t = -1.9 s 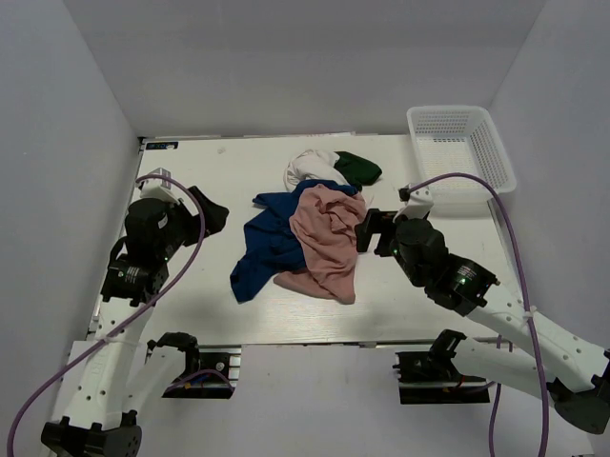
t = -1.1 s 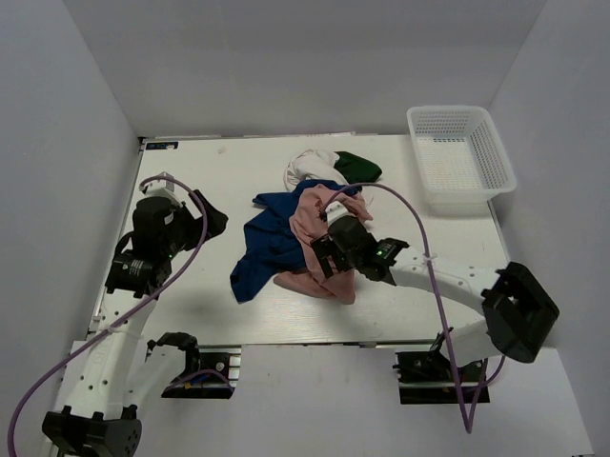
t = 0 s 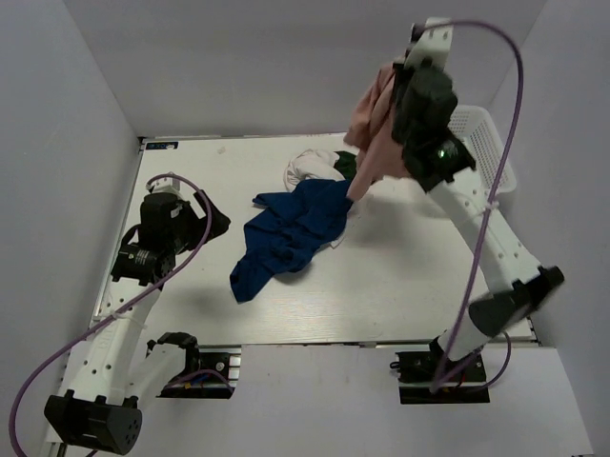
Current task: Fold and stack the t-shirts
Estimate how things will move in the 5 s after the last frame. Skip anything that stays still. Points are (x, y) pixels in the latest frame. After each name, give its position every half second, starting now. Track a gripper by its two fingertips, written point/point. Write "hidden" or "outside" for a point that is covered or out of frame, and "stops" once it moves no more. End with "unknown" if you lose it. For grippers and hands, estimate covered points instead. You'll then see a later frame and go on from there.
pink t-shirt: (385, 133) (466, 91) (461, 156) stops
blue t-shirt: (291, 234) (291, 234) (291, 234) (291, 234) (291, 234) (278, 239) (271, 250) (271, 251) (265, 247) (318, 220) (379, 191)
robot's left gripper: (200, 233)/(228, 219) (198, 234)/(226, 219) (196, 236)/(224, 222) (201, 236)/(229, 222) (204, 237)/(231, 223) (204, 234)/(232, 222) (203, 233)/(231, 221) (202, 234)/(230, 221) (194, 242)/(222, 227) (193, 244)/(221, 229) (191, 246)/(220, 230)
robot's right gripper: (416, 65)/(416, 65) (499, 47)/(499, 47) (451, 120)/(483, 120) (351, 169)/(376, 163) (329, 204)/(332, 203) (289, 198)/(289, 198) (292, 282)/(307, 257) (282, 261)/(300, 237) (272, 257)/(275, 253) (290, 193)/(294, 190) (423, 96)/(429, 97)

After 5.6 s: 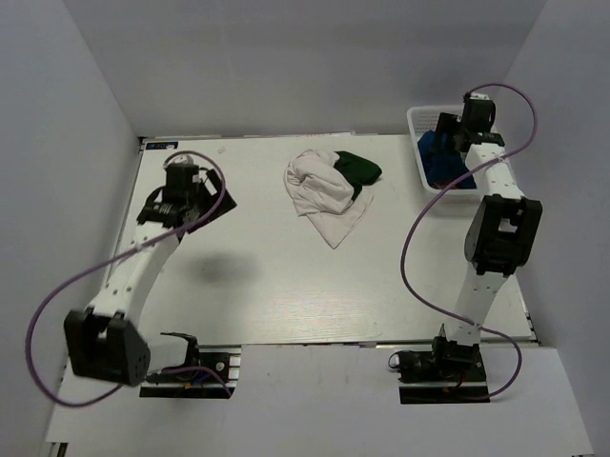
white Charlie Brown t-shirt with green sleeves: (332, 190) (332, 190) (324, 186) (317, 181) (309, 176) (295, 202) (309, 232) (314, 243) (314, 243) (310, 238) (303, 229)
robot's left gripper: (207, 219)/(234, 203) (263, 163)/(288, 159) (282, 183)/(294, 183) (288, 184)/(288, 184) (256, 144)/(256, 144) (168, 128)/(168, 128) (219, 173)/(245, 163) (201, 226)/(229, 211) (195, 255)/(220, 238) (215, 247)/(219, 244) (217, 239)/(217, 239)
robot's right gripper: (436, 146)/(465, 151) (380, 138)/(407, 134) (342, 180)/(365, 172) (339, 188)/(340, 188) (363, 139)/(364, 139) (405, 154)/(406, 152) (361, 185)/(369, 184) (355, 210)/(383, 207) (324, 288)/(347, 272) (319, 308)/(341, 288) (320, 322)/(340, 301)

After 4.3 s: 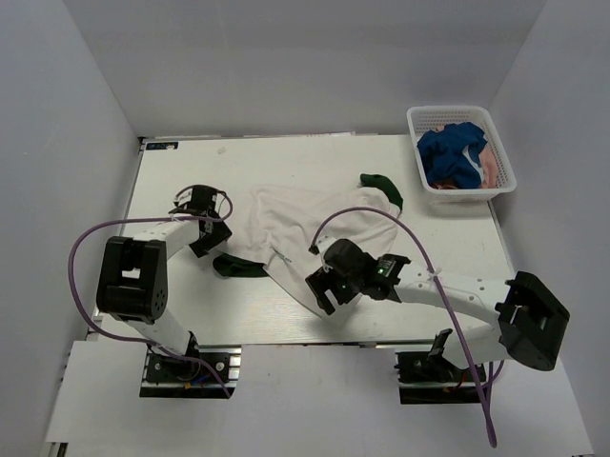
white Charlie Brown t-shirt with green sleeves: (314, 243) (306, 233) (299, 224) (290, 213) (268, 188) (252, 232) (266, 231) (287, 220) stops
robot's left gripper: (207, 251)/(225, 239) (218, 243)/(218, 243) (213, 219)/(213, 219) (197, 149)/(197, 149) (97, 71)/(97, 71) (2, 119)/(2, 119) (147, 47)/(147, 47) (214, 124)/(231, 115) (212, 141)/(238, 126) (226, 254)/(252, 240) (215, 258)/(241, 244)
robot's right gripper: (320, 304)/(341, 285) (319, 316)/(339, 294) (328, 305)/(330, 303) (329, 211)/(329, 211) (385, 124)/(385, 124) (449, 150)/(449, 150) (353, 102)/(353, 102) (339, 118)/(359, 110) (347, 155)/(376, 149) (335, 200)/(358, 193) (333, 226)/(355, 220)

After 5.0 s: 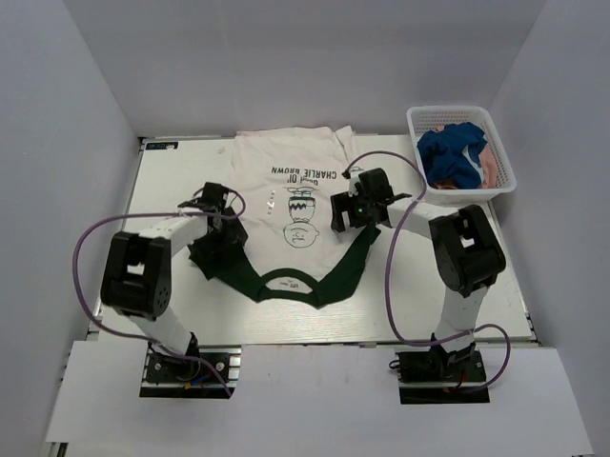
white Charlie Brown t-shirt with green sleeves: (287, 218) (291, 219) (294, 220) (294, 220) (294, 220) (295, 223) (295, 234) (295, 242) (296, 240) (291, 209) (286, 197)
robot's left gripper: (215, 258)/(241, 244) (213, 181)/(237, 172) (210, 168)/(236, 159) (206, 242)/(232, 230) (205, 243)/(230, 230) (203, 243)/(229, 231) (202, 245)/(228, 232) (199, 232)/(226, 220) (214, 215)/(240, 203) (205, 189)/(229, 177) (192, 192)/(216, 177)
robot's right gripper: (333, 226)/(355, 220) (300, 303)/(319, 285) (294, 244)/(320, 231) (361, 216)/(389, 214) (375, 212)/(393, 211) (395, 225)/(395, 225) (407, 278)/(415, 281) (388, 252)/(416, 260) (364, 237)/(391, 242) (360, 184)/(384, 191) (363, 190)/(390, 190)

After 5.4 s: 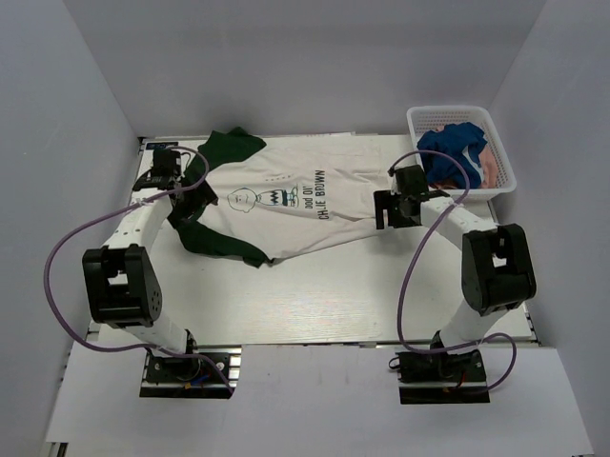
white Charlie Brown t-shirt with green sleeves: (284, 197) (284, 197) (285, 205) stops
robot's left gripper: (191, 221)/(216, 203) (193, 227)/(217, 209) (195, 228)/(219, 210) (196, 233)/(220, 215) (196, 233)/(220, 215) (197, 233)/(221, 215) (198, 234)/(222, 217) (198, 237)/(222, 219) (202, 246)/(225, 229) (202, 246)/(225, 229) (198, 265)/(220, 243)
robot's right gripper: (378, 226)/(404, 223) (384, 221)/(386, 221) (387, 250)/(395, 250) (370, 256)/(389, 255) (359, 249)/(376, 249) (374, 252)/(374, 252) (372, 286)/(385, 288) (352, 251)/(381, 253) (348, 264)/(376, 265) (369, 296)/(399, 297) (310, 275)/(333, 259)

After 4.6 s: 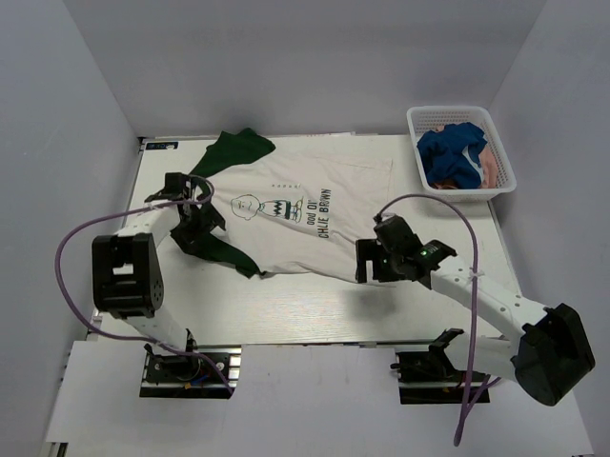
robot's left gripper: (201, 248)/(224, 229) (185, 252)/(209, 229) (167, 255)/(194, 233) (164, 256)/(193, 235) (166, 257)/(195, 237) (170, 262)/(198, 242) (172, 264)/(200, 244) (174, 263)/(202, 244) (192, 260)/(211, 242) (207, 261)/(210, 259) (225, 207)/(225, 207)
robot's right gripper: (356, 277)/(385, 275) (283, 290)/(301, 266) (228, 307)/(237, 283) (236, 292)/(250, 270) (240, 288)/(254, 266) (244, 280)/(259, 260) (251, 268)/(251, 268) (237, 232)/(237, 232) (274, 238)/(297, 225) (308, 229)/(334, 218) (315, 227)/(341, 217)

